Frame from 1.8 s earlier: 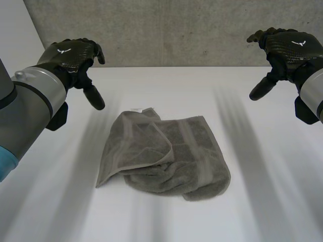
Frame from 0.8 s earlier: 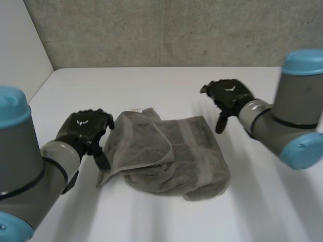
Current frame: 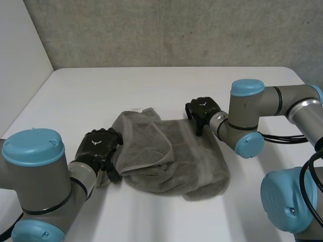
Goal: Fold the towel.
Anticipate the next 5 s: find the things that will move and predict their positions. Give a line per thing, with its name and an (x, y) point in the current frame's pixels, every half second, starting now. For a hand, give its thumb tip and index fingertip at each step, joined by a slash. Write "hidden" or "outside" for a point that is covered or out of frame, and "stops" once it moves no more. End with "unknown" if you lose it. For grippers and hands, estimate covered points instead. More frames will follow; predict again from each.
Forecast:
grey towel: (165, 155) (164, 154) (163, 153) (164, 156) (165, 156) (165, 156) (173, 168) (168, 171) (181, 184) stops
left robot hand: (117, 181)/(121, 144) (117, 181)/(121, 144) (114, 180)/(118, 142) (117, 185)/(123, 146) (118, 187)/(125, 147) (118, 186)/(124, 147) (119, 186)/(124, 147) (120, 188)/(126, 148) stops
right robot hand: (198, 134)/(190, 118) (205, 135)/(199, 132) (211, 170)/(196, 146) (222, 186)/(210, 176) (223, 190)/(207, 169) (219, 185)/(204, 165) (221, 209)/(205, 196) (224, 206)/(197, 167) (248, 175)/(235, 142) (244, 175)/(234, 149) (240, 178)/(232, 158)

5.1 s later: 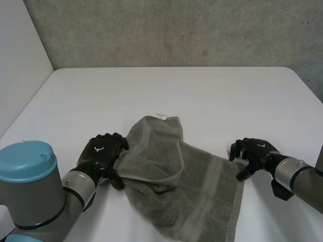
grey towel: (181, 184) (181, 184) (180, 184) (180, 184) (178, 184) (169, 183) (161, 182) (161, 183) (160, 183) (162, 127) (153, 53)
left robot hand: (121, 188)/(127, 149) (121, 188)/(127, 149) (120, 188)/(127, 148) (120, 188)/(126, 148) (117, 177)/(123, 147) (107, 160)/(112, 143) (101, 159)/(106, 143) (99, 167)/(106, 149) (91, 170)/(98, 153) (86, 164)/(91, 150) (52, 53)/(57, 47)
right robot hand: (239, 178)/(232, 160) (238, 173)/(231, 161) (237, 177)/(230, 163) (235, 179)/(228, 167) (232, 175)/(226, 166) (228, 175)/(222, 165) (221, 182)/(215, 170) (219, 178)/(212, 167) (219, 173)/(212, 162) (219, 171)/(212, 161) (226, 60)/(216, 46)

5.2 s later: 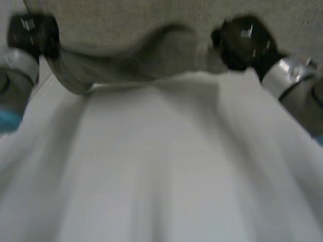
grey towel: (139, 60) (152, 118) (152, 119) (152, 119) (155, 120) (168, 127) (173, 133) (175, 134) (175, 133) stops
left robot hand: (52, 53)/(57, 47) (70, 138)/(74, 129) (72, 142)/(76, 134) (72, 142)/(75, 134) (70, 140)/(74, 132) (68, 132)/(72, 123) (82, 121)/(86, 113) (89, 112)/(95, 98) (91, 106)/(101, 81) (93, 107)/(104, 74) (93, 136)/(101, 105)
right robot hand: (226, 60)/(216, 46) (239, 164)/(208, 127) (228, 165)/(214, 120) (219, 171)/(211, 147) (235, 150)/(230, 137) (288, 123)/(281, 117) (270, 119)/(263, 112) (262, 112)/(256, 96) (261, 103)/(256, 74) (260, 100)/(256, 64) (263, 129)/(256, 104)

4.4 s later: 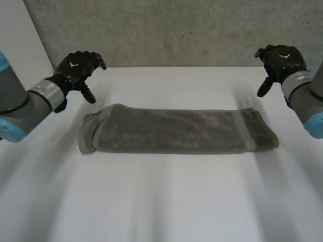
grey towel: (176, 131) (176, 131) (177, 131) (181, 131) (186, 131) (191, 132) (197, 133) (202, 135) (184, 135) (178, 135) (178, 135)
left robot hand: (93, 101)/(105, 68) (93, 131)/(102, 99) (93, 160)/(98, 130) (97, 154)/(103, 130) (101, 147)/(107, 131) (102, 143)/(107, 125) (101, 141)/(105, 115) (99, 139)/(103, 106) (100, 143)/(103, 108) (133, 142)/(143, 108) (157, 150)/(168, 126)
right robot hand: (259, 95)/(256, 56) (262, 123)/(256, 96) (265, 152)/(256, 137) (272, 149)/(264, 135) (279, 146)/(272, 134) (274, 138)/(266, 125) (261, 126)/(252, 109) (249, 113)/(239, 94) (188, 132)/(181, 115) (215, 157)/(198, 123) (227, 161)/(209, 125)

